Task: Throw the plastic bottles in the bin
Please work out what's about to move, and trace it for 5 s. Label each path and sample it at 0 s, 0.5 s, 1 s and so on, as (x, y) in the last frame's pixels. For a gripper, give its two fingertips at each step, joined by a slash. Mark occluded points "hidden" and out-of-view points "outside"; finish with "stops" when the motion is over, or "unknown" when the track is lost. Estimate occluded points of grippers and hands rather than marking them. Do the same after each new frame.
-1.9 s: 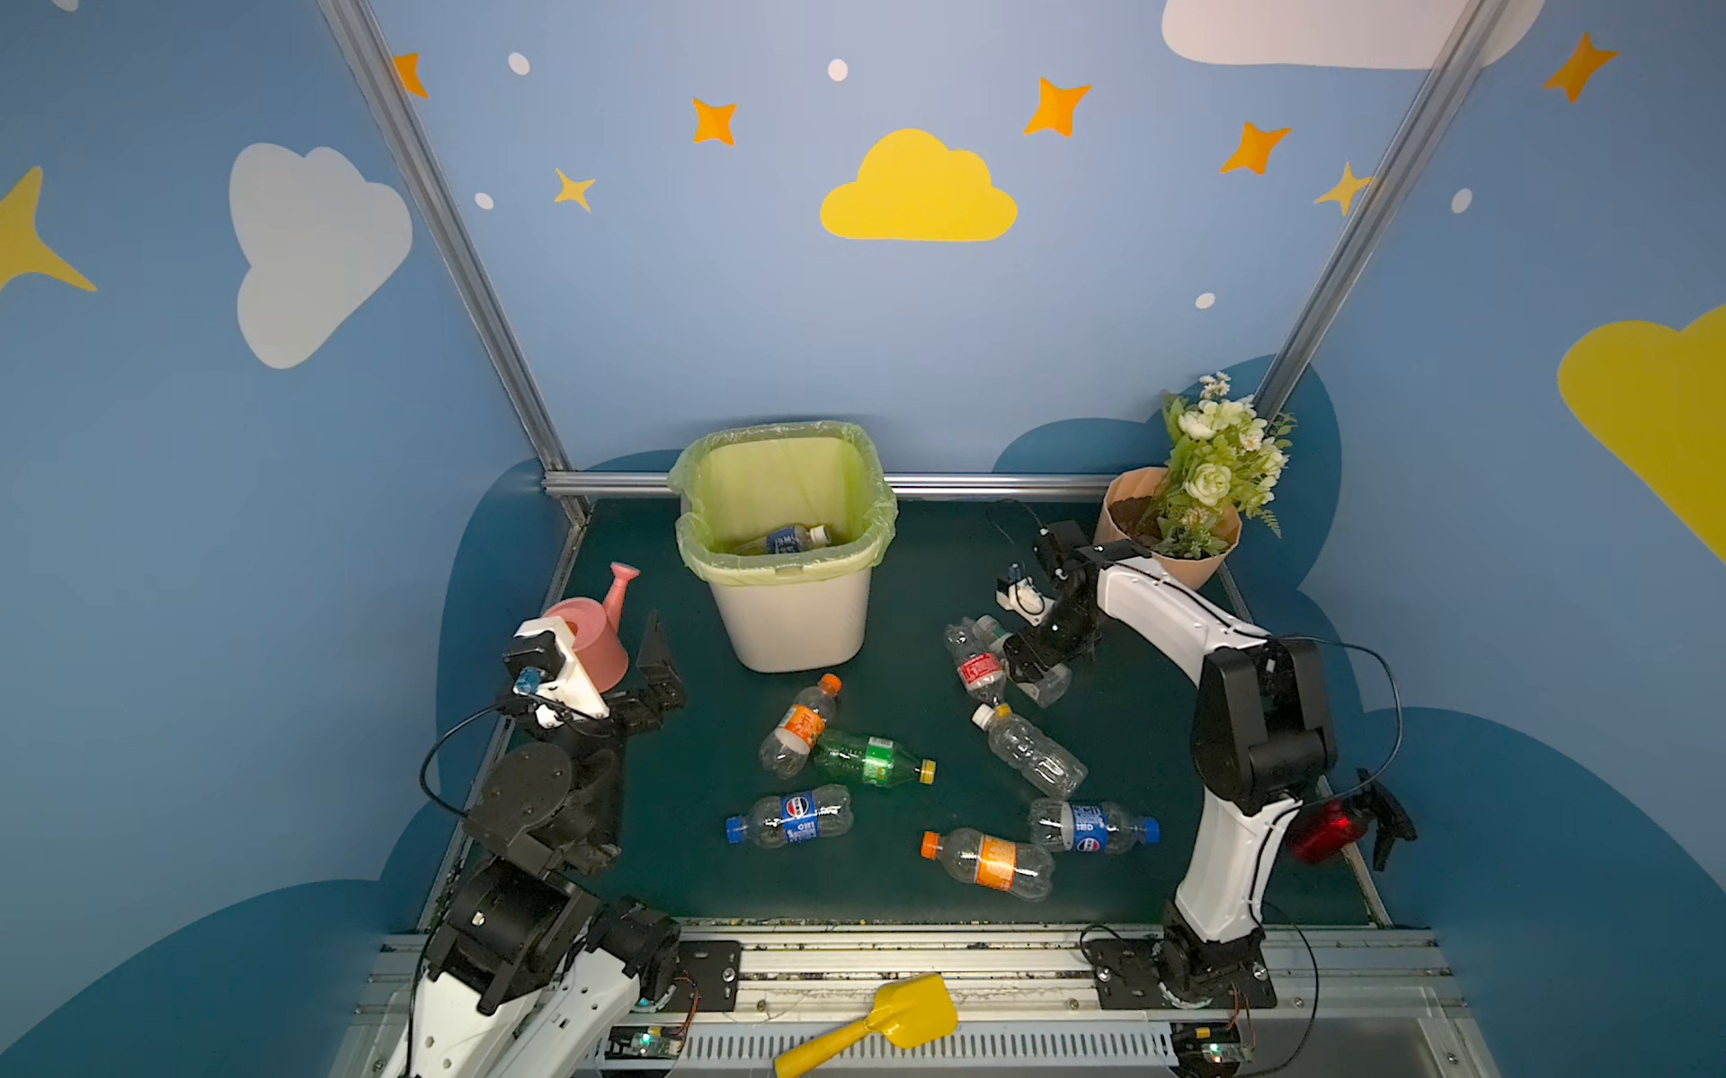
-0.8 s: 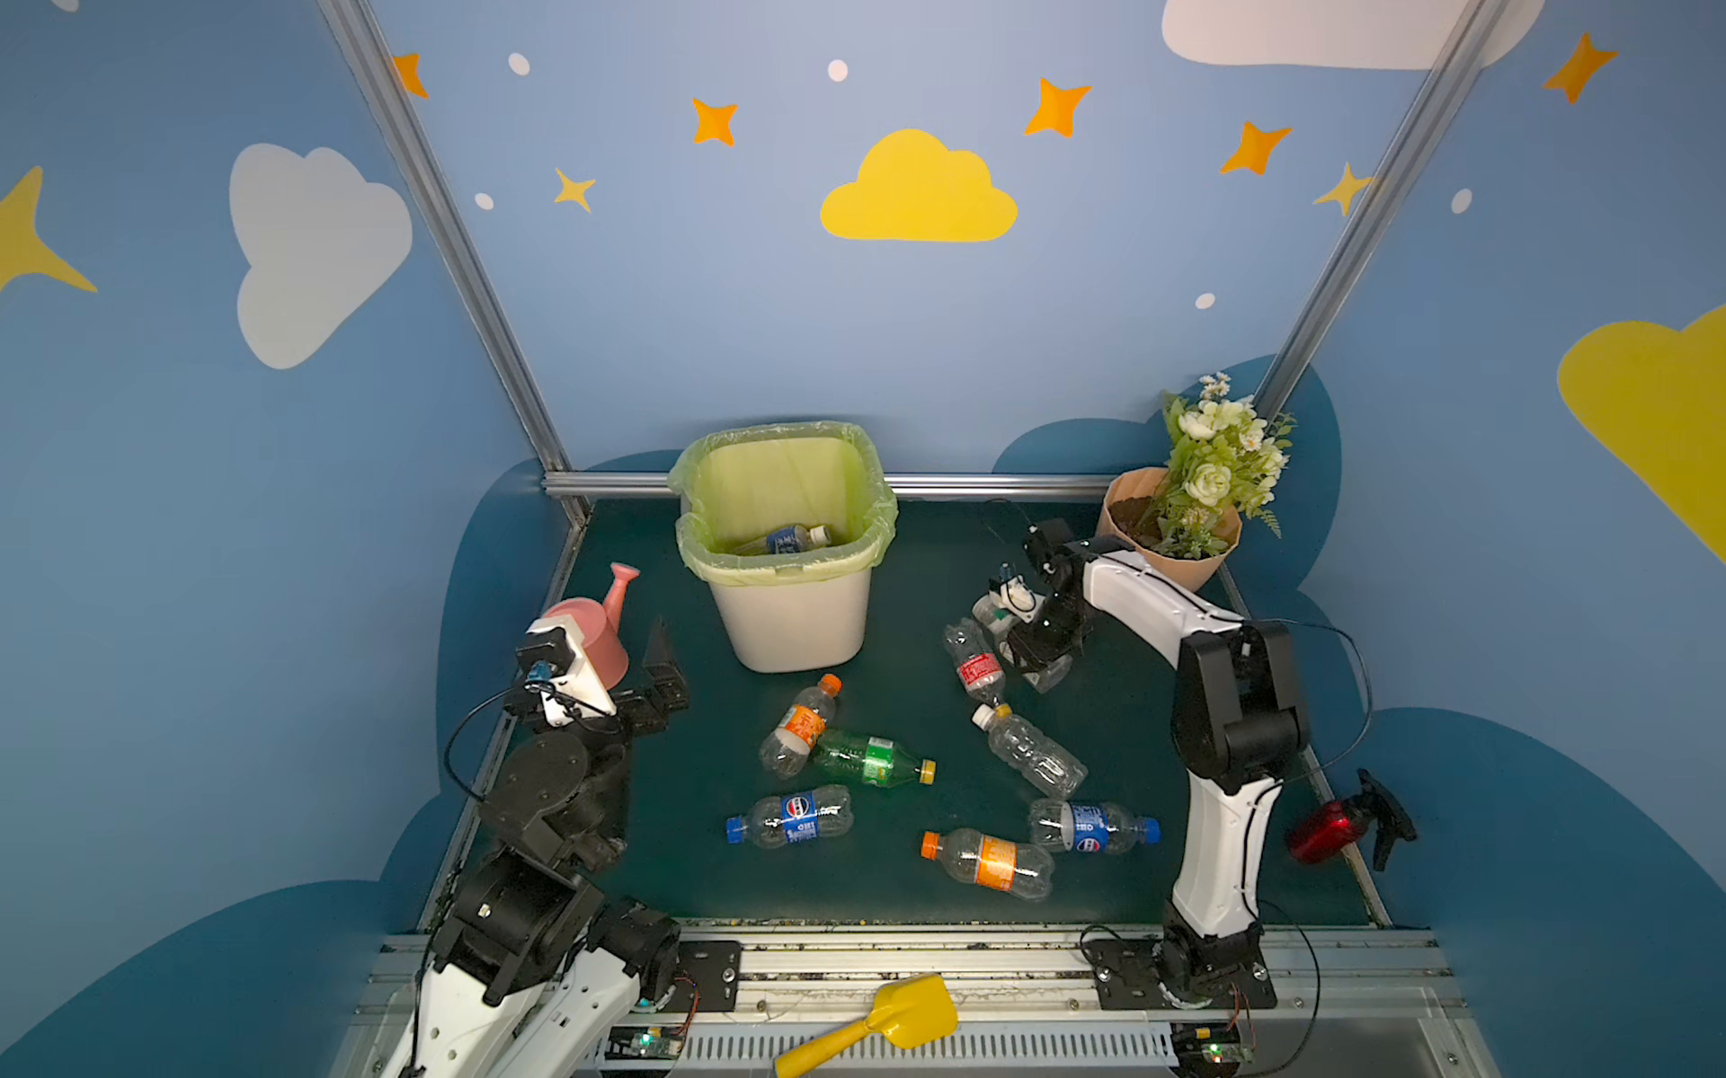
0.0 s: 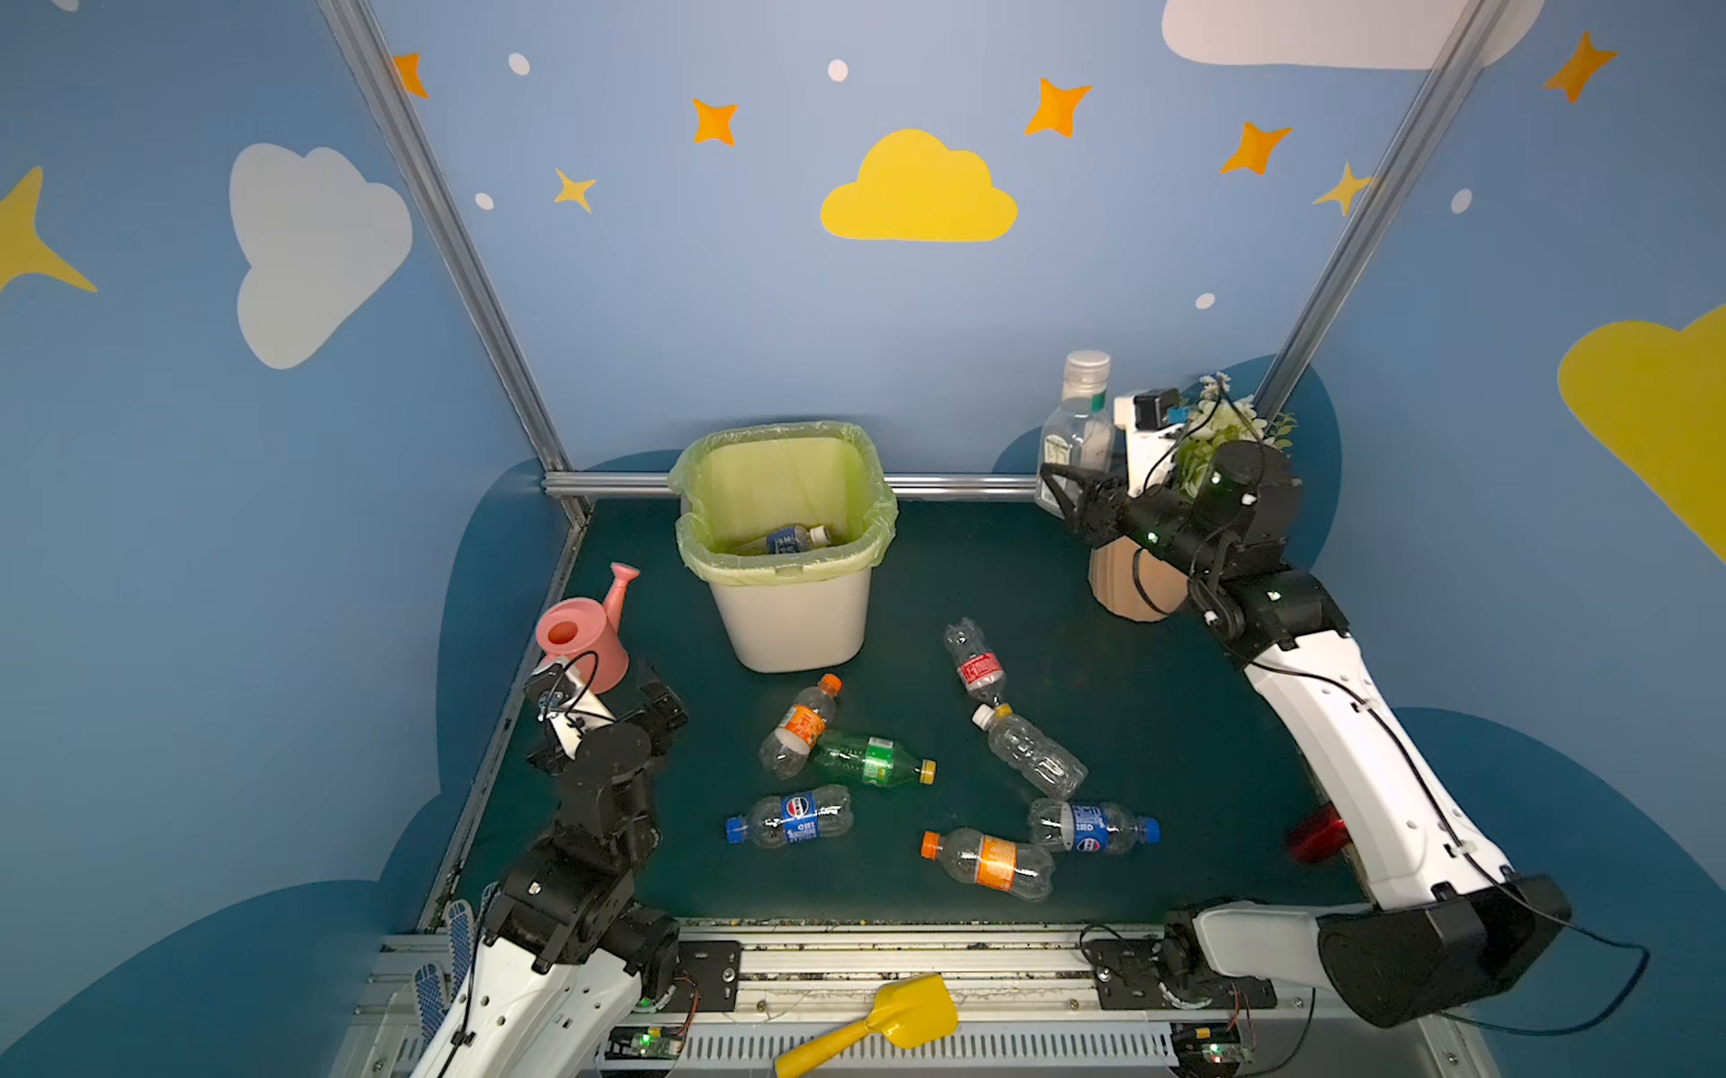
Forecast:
clear bottle with white label: (1076, 437) (898, 372) (766, 539) stops
orange-label bottle: (798, 728) (798, 728) (798, 728) (798, 728) (798, 728) hidden hidden (803, 729) (809, 730) (819, 723) (839, 694)
left gripper: (591, 682)/(653, 666) (623, 682)/(682, 679) (626, 676)/(688, 674) (699, 687)/(752, 685) (769, 695)/(814, 709) (793, 701)/(839, 722) (793, 711)/(837, 733) (793, 718)/(836, 739) (794, 721)/(836, 742) (803, 715)/(841, 740) (818, 688)/(859, 711)
right gripper: (1041, 472)/(1087, 464) (866, 420)/(922, 396) (833, 480)/(882, 437) (982, 542)/(1033, 528) (1019, 631)/(1057, 623) (1019, 641)/(1057, 631) (1023, 641)/(1061, 631) stops

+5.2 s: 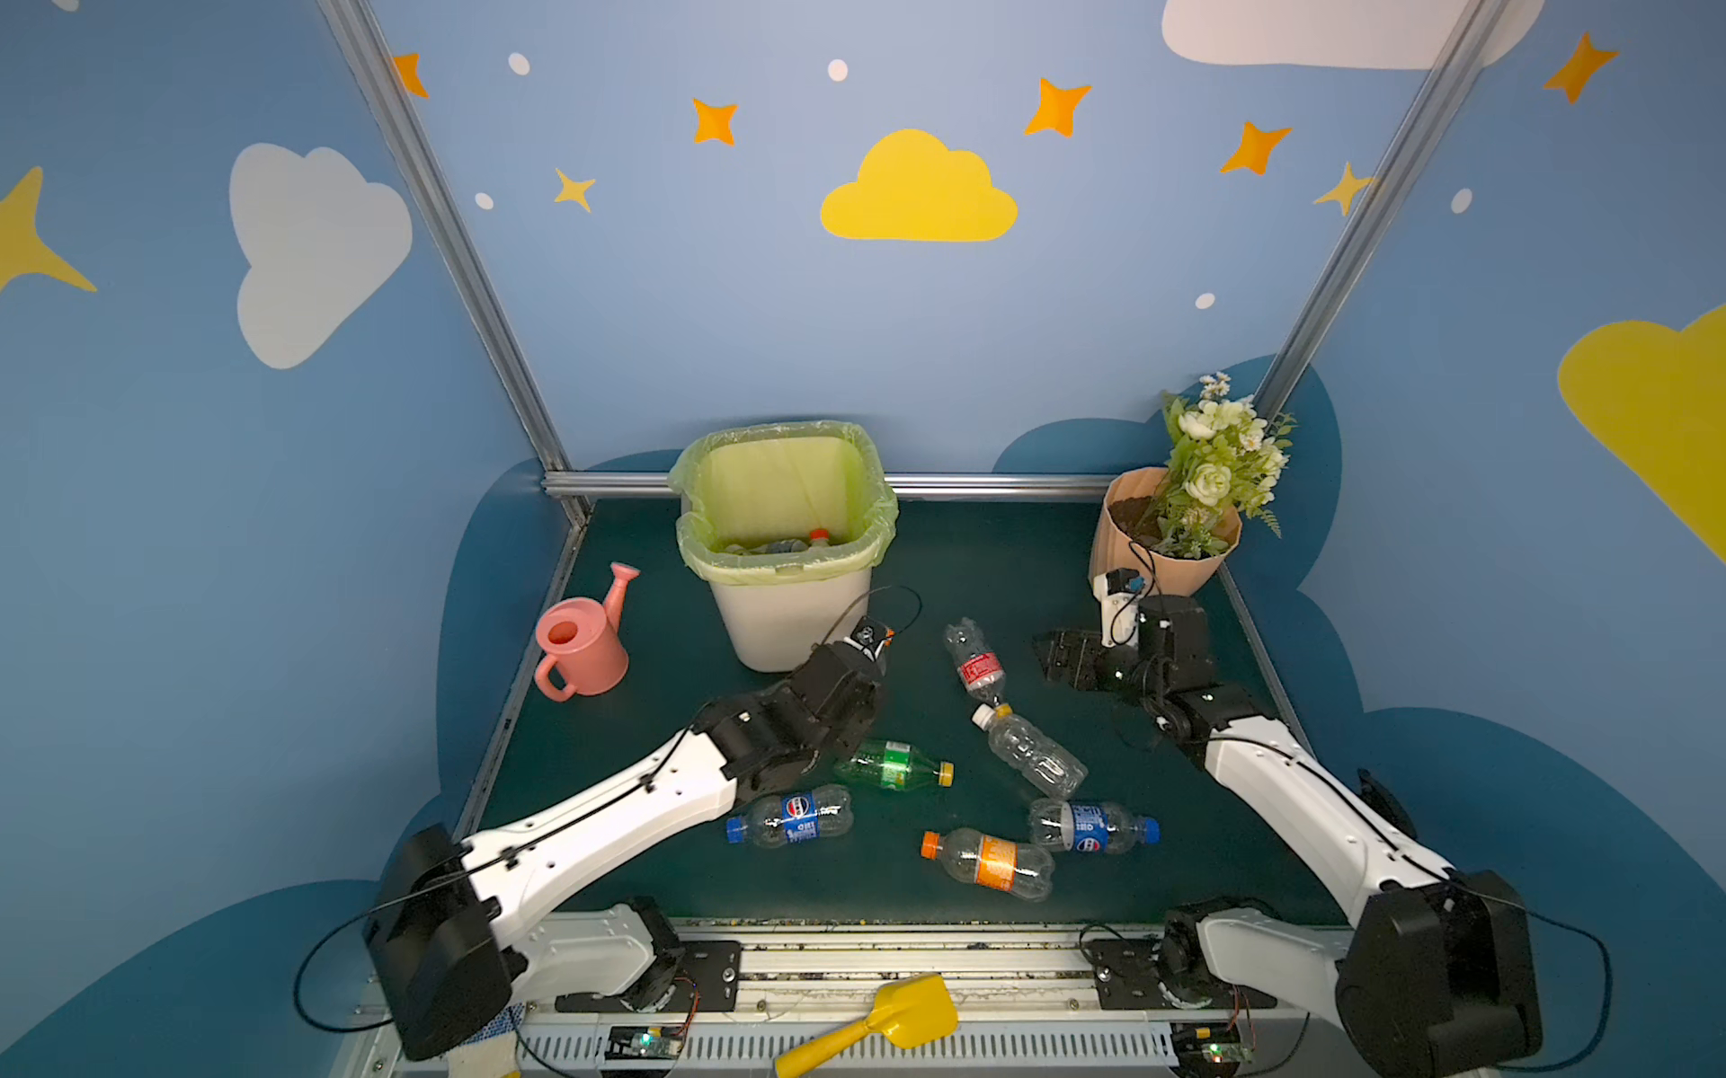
orange-label bottle: (850, 679) (814, 591) (785, 505) (781, 510) (784, 523) stops
red-label bottle: (976, 666) (976, 666) (976, 666) (976, 666) (976, 666) (976, 666) (976, 666) (975, 657) (984, 609) (1026, 506) (1068, 418)
left gripper: (825, 674)/(868, 695) (790, 594)/(842, 608) (757, 496)/(820, 502) (715, 509)/(788, 507) (640, 590)/(720, 587) (570, 664)/(660, 657) (585, 682)/(663, 675) (592, 676)/(667, 671) (598, 675)/(674, 670) (609, 676)/(682, 672) (620, 678)/(689, 676)
right gripper: (1036, 641)/(1073, 631) (1038, 644)/(1076, 633) (1038, 643)/(1076, 632) (1019, 645)/(1056, 631) (977, 652)/(1013, 631) (957, 665)/(997, 643) (959, 671)/(996, 655) (958, 664)/(993, 649) (966, 617)/(1004, 602) (997, 517)/(1041, 509) (971, 448)/(1019, 437)

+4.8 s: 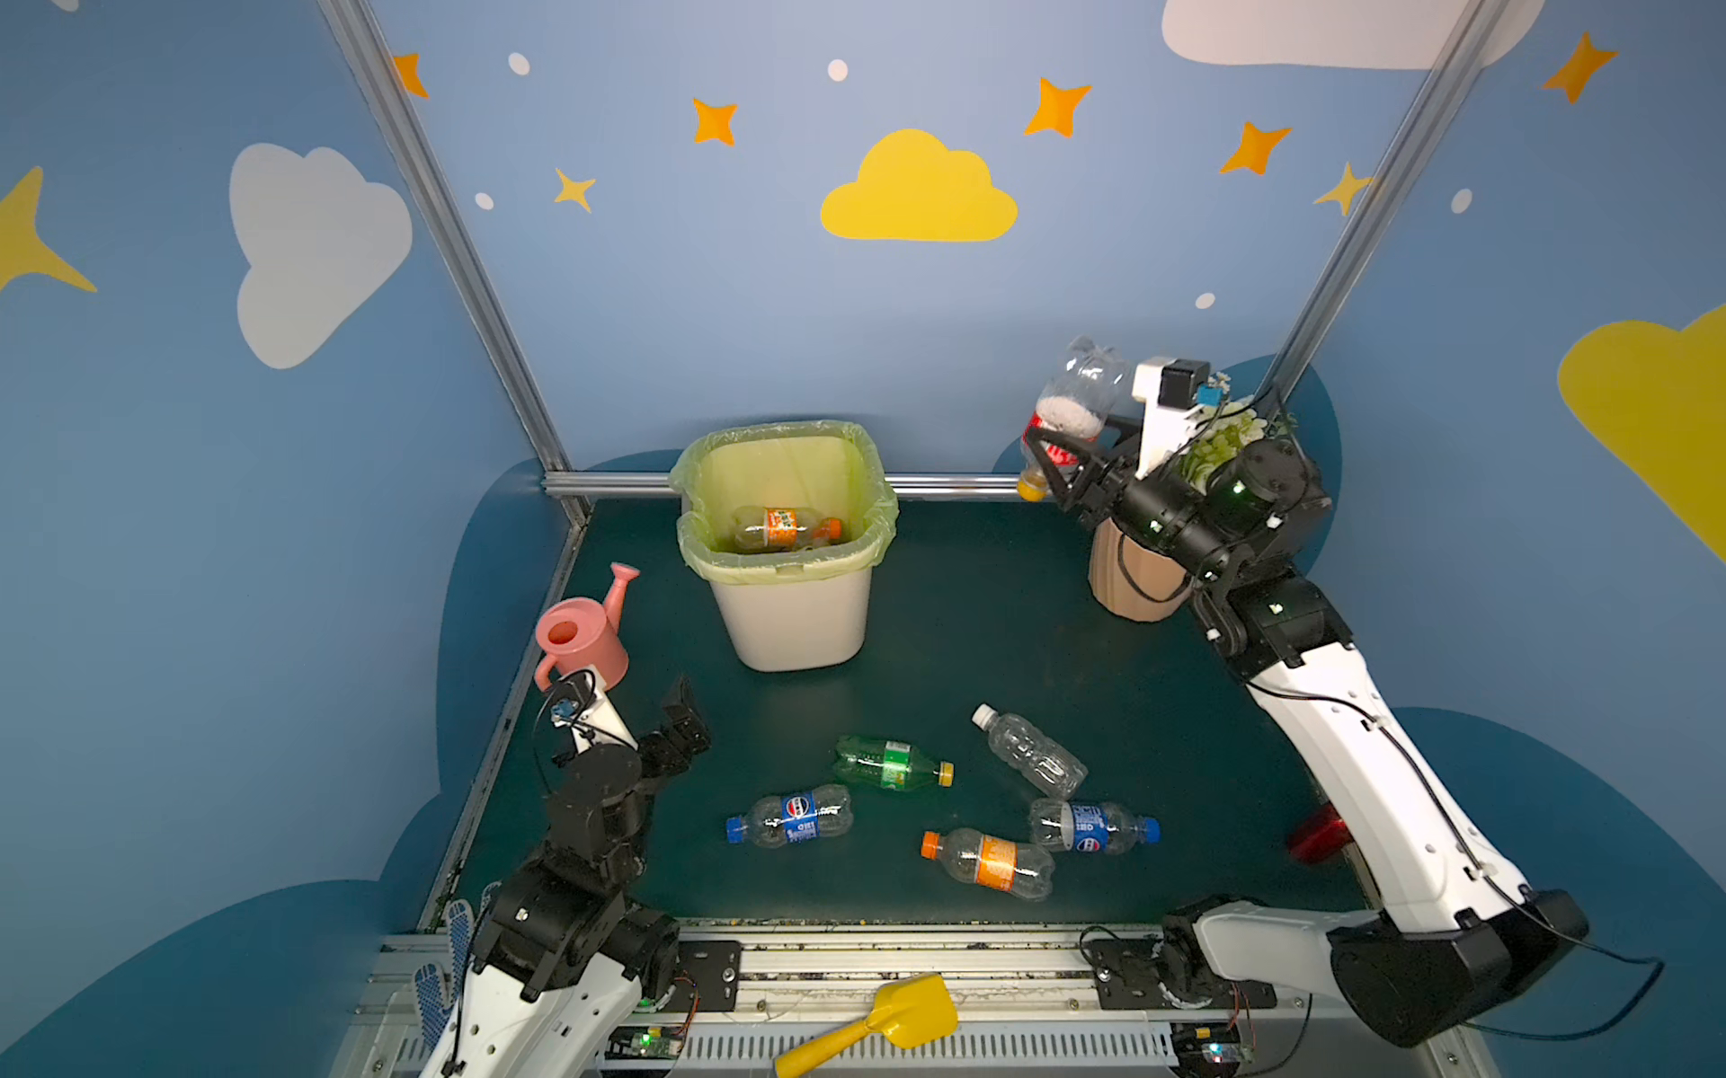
clear bottle with white cap: (1030, 752) (1030, 752) (1030, 752) (1030, 752) (1030, 752) (1033, 752) (1033, 754) (1027, 743) (1014, 704) (1016, 578) (989, 413)
left gripper: (615, 679)/(685, 676) (627, 675)/(695, 674) (646, 672)/(712, 670) (669, 673)/(732, 672) (682, 674)/(744, 671) stops
right gripper: (1027, 434)/(1076, 431) (886, 470)/(935, 445) (952, 502)/(1011, 469) (1015, 643)/(1060, 618) (1022, 743)/(1055, 719) (1010, 762)/(1049, 737) (1009, 755)/(1049, 741) (1007, 749)/(1045, 735) (995, 716)/(1033, 701) (992, 597)/(1036, 588) (958, 447)/(1025, 430)

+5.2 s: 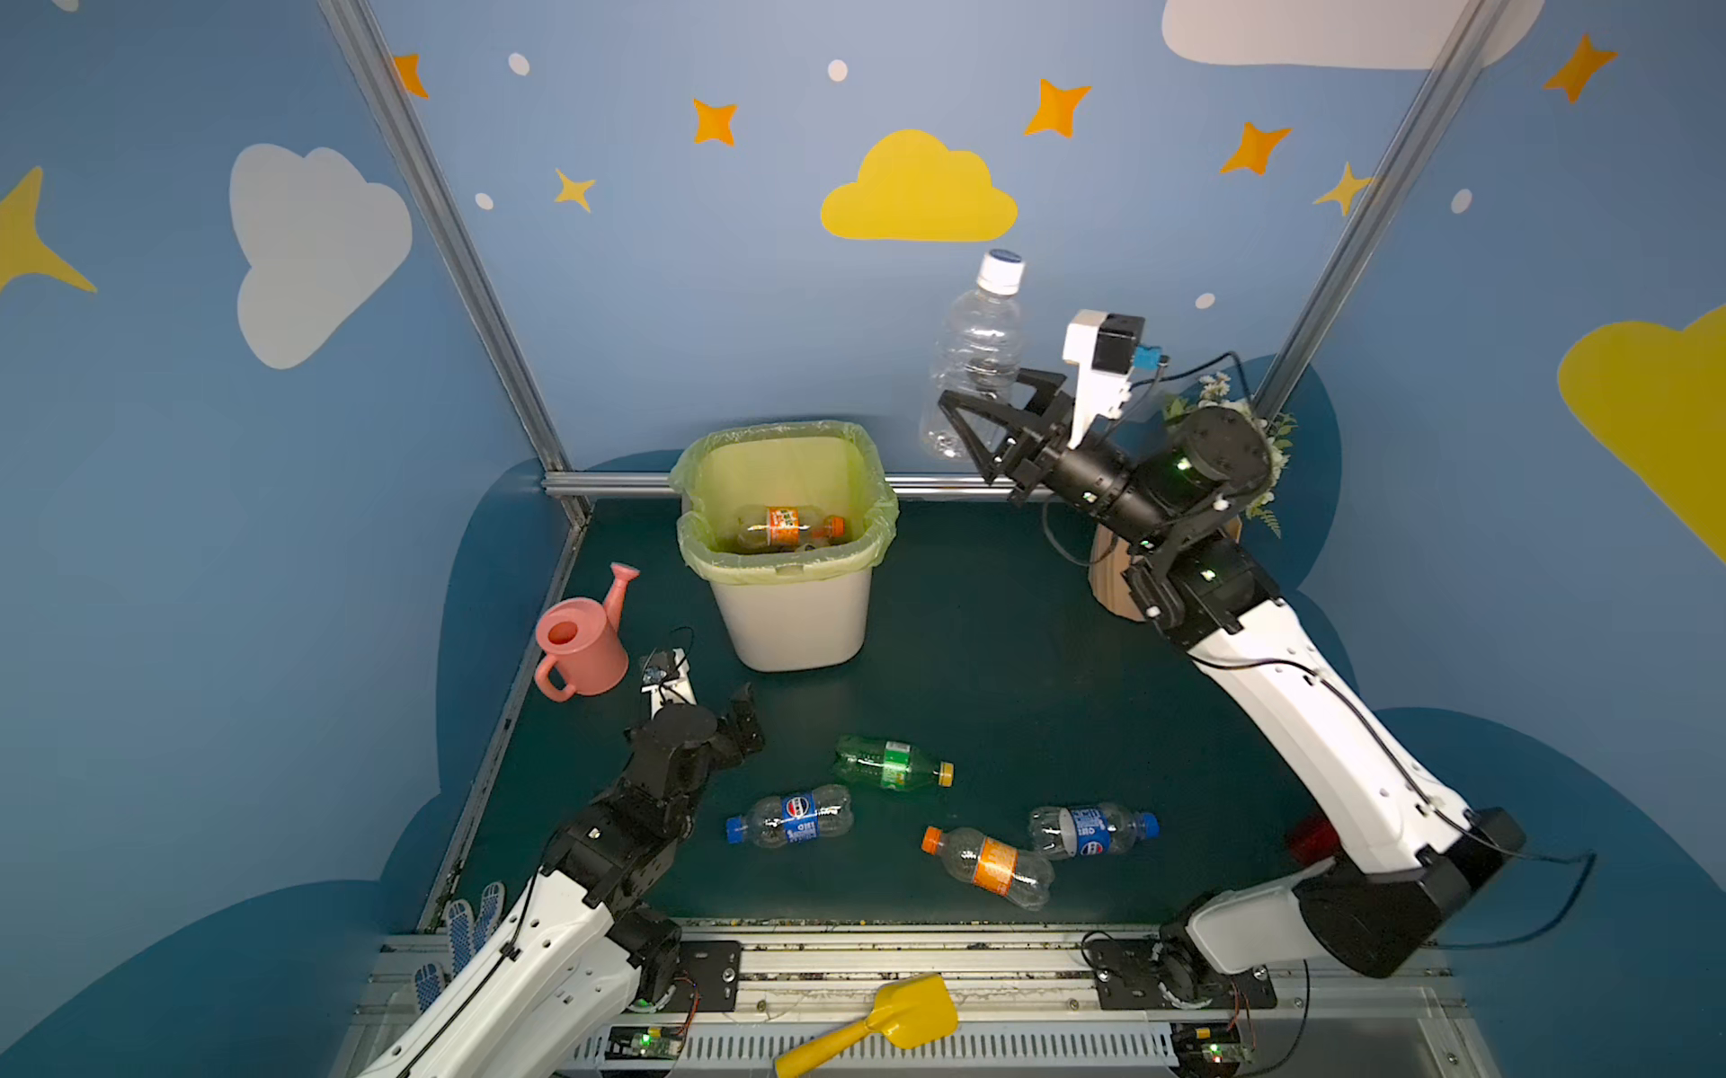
clear bottle with white cap: (974, 358) (787, 517) (781, 536) stops
blue-label bottle: (793, 817) (793, 817) (793, 817) (792, 814) (790, 803) (787, 792) (786, 790) (790, 790) (793, 784) (781, 778) (728, 754)
left gripper: (690, 685)/(750, 682) (680, 690)/(739, 685) (688, 703)/(746, 690) (718, 743)/(768, 722) (747, 763)/(793, 745) (777, 784)/(817, 768) (775, 788)/(812, 767) (779, 801)/(807, 763) (779, 800)/(806, 760) (771, 796)/(795, 759) (724, 772)/(747, 736)
right gripper: (941, 399)/(1017, 375) (812, 488)/(858, 453) (963, 510)/(1019, 469) (1024, 632)/(1067, 627) (1035, 639)/(1077, 634) (1046, 647)/(1087, 641) stops

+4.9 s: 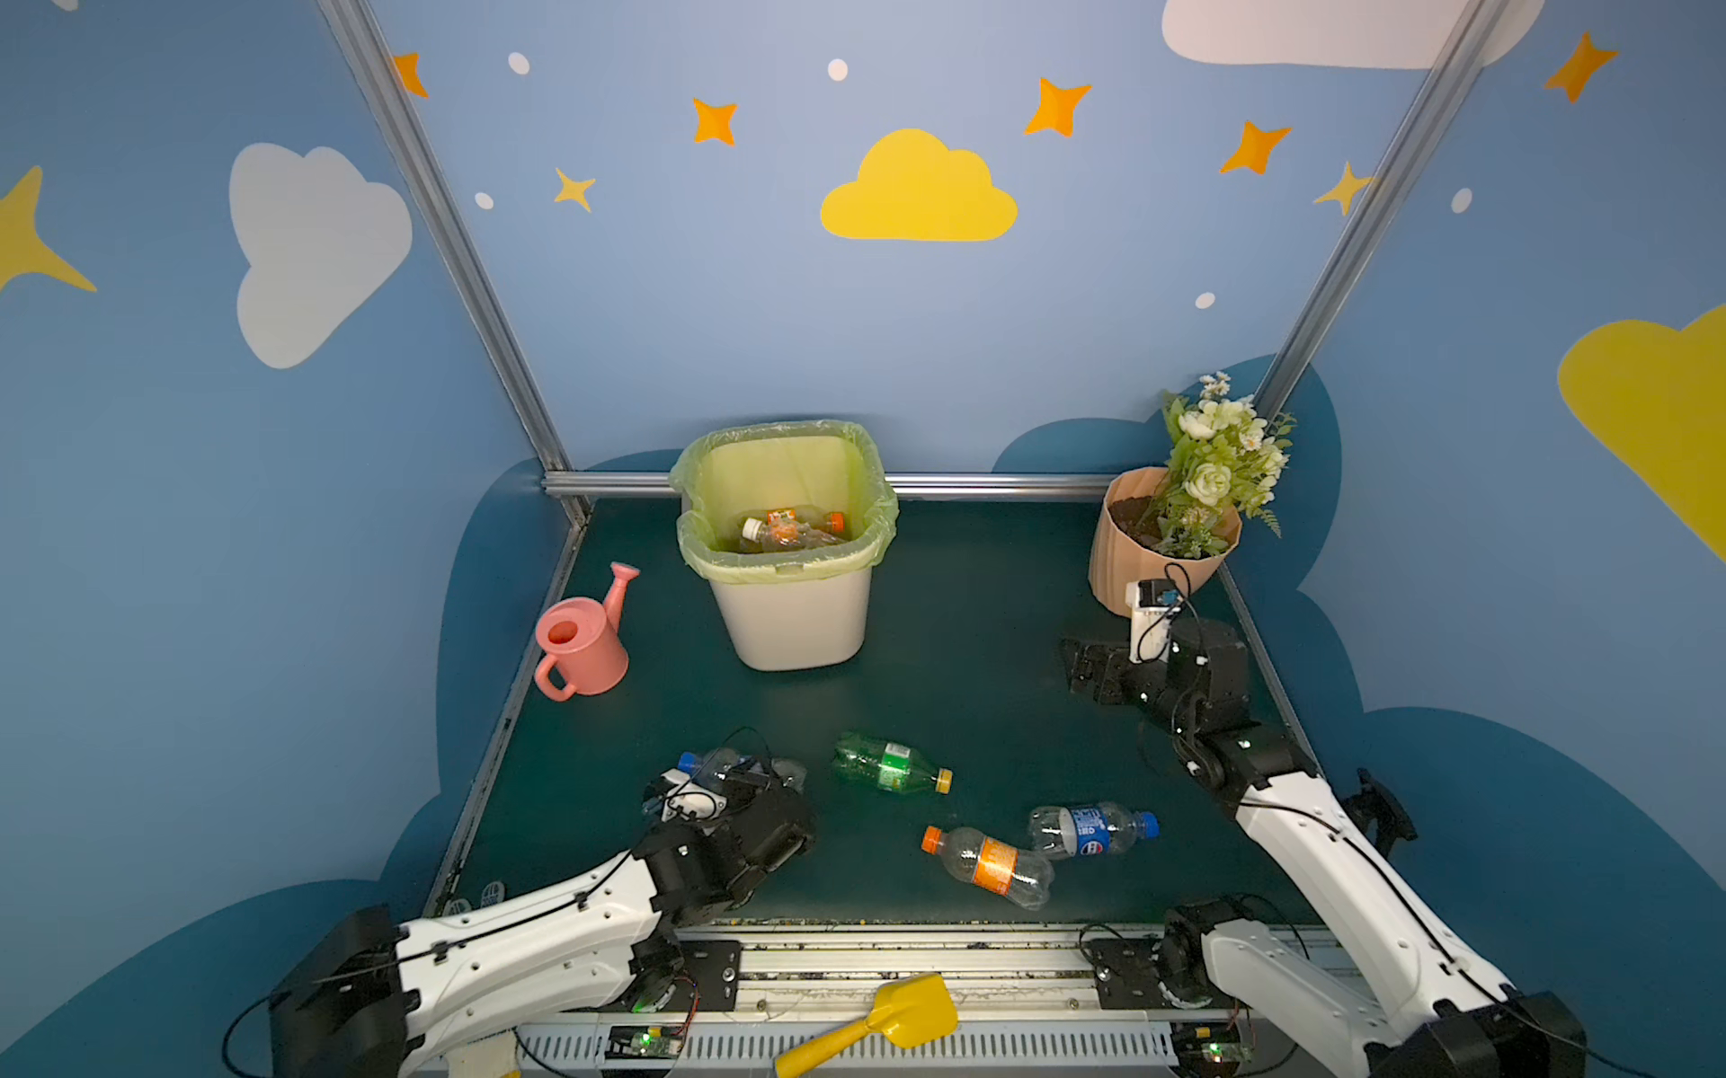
blue-label bottle: (744, 773) (663, 679) (737, 577) (828, 488) (832, 513) stops
left gripper: (739, 790)/(763, 755) (663, 701)/(685, 660) (716, 587)/(755, 561) (782, 480)/(839, 472) (798, 529)/(866, 523) (914, 708)/(947, 720) (987, 827)/(966, 870) (997, 850)/(973, 904) (996, 853)/(971, 899) (990, 833)/(970, 876) (983, 799)/(967, 840)
right gripper: (1060, 644)/(1098, 639) (1052, 647)/(1092, 641) (1059, 648)/(1100, 644) (1068, 649)/(1108, 647) (1073, 661)/(1113, 656) (1107, 678)/(1141, 668) (1133, 706)/(1163, 674) (1138, 707)/(1168, 675) stops

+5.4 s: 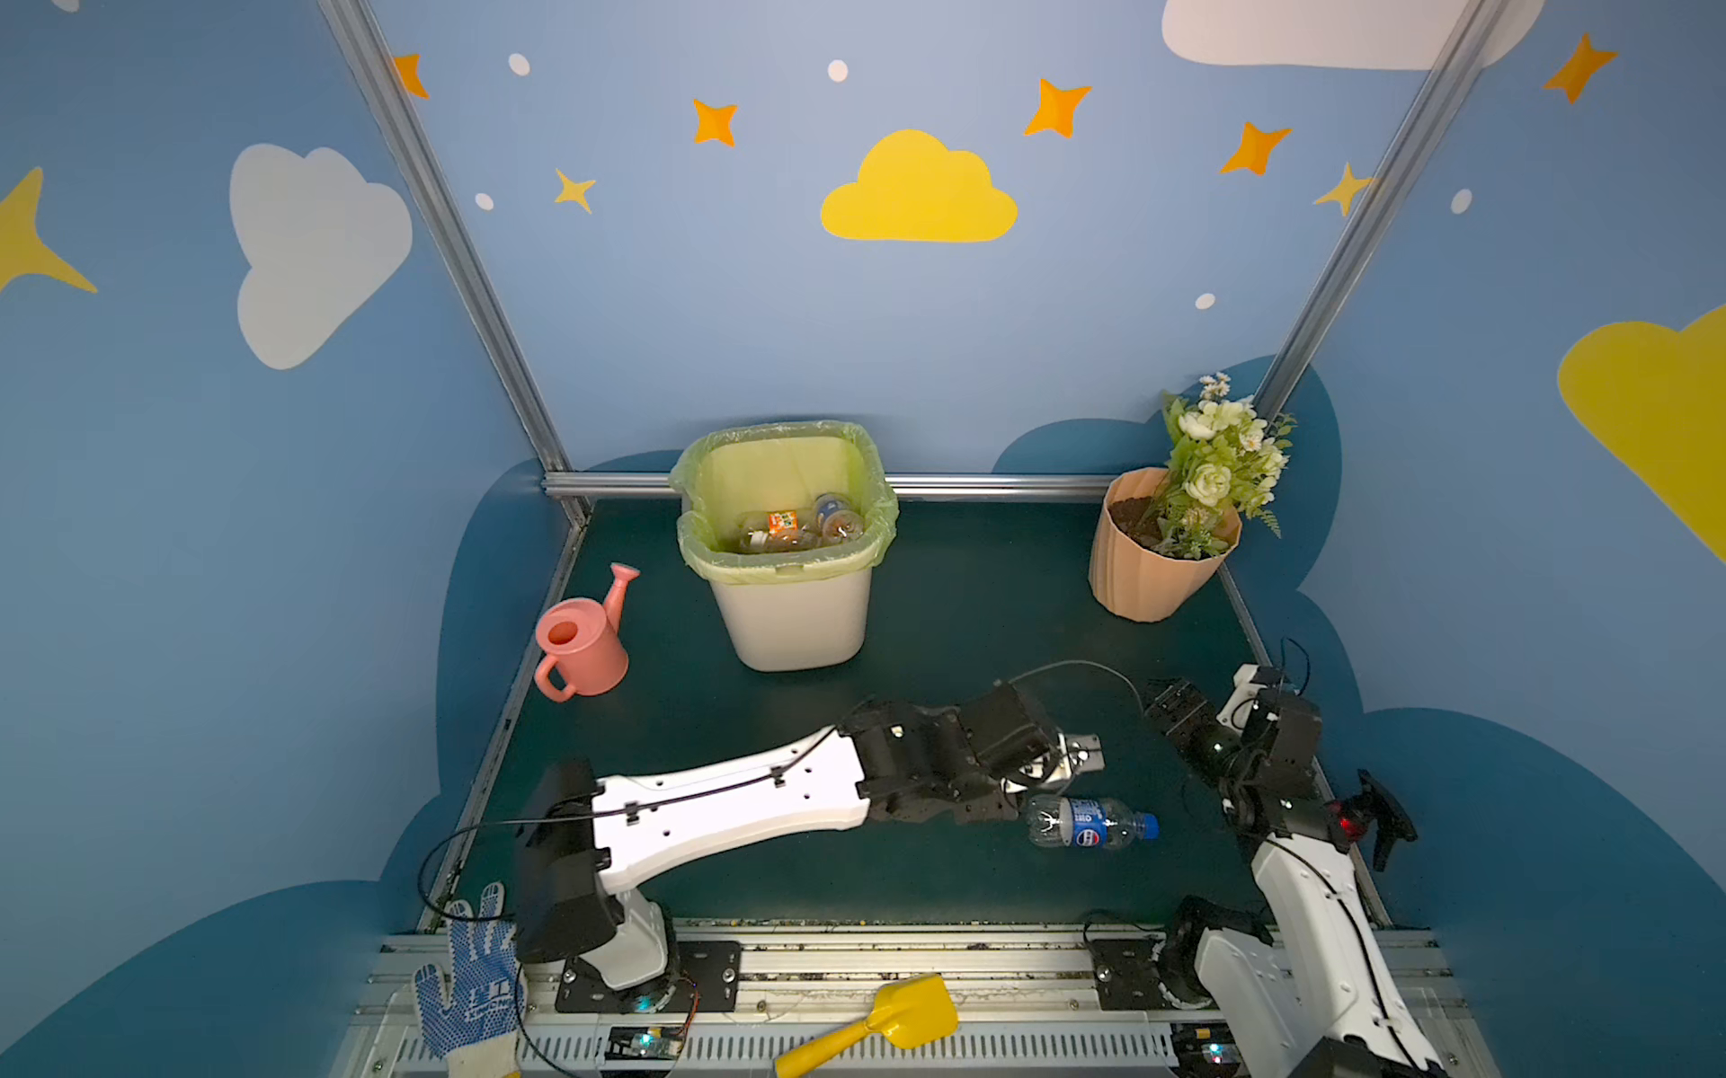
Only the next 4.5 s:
orange-label bottle: hidden hidden (777, 479) (754, 485) (755, 531) stops
blue-label bottle: (1089, 825) (1089, 825) (1089, 825) (1089, 825) (1089, 825) (1089, 825) (1089, 825) (1089, 825) (1088, 823) (1063, 767)
left gripper: (976, 771)/(966, 811) (841, 600)/(879, 623) (751, 467)/(814, 471) (718, 408)/(797, 398) (674, 417)/(776, 409) (738, 499)/(818, 494) (743, 503)/(821, 500) (735, 509)/(813, 508) (727, 518)/(805, 516) (700, 553)/(784, 551)
right gripper: (1146, 711)/(1179, 679) (1141, 706)/(1173, 676) (1139, 703)/(1172, 672) (1141, 705)/(1173, 674) (1138, 711)/(1176, 685) (1123, 726)/(1171, 721) (1105, 756)/(1145, 828) (1087, 775)/(1128, 844) (1072, 790)/(1111, 852) (1053, 737)/(1091, 783)

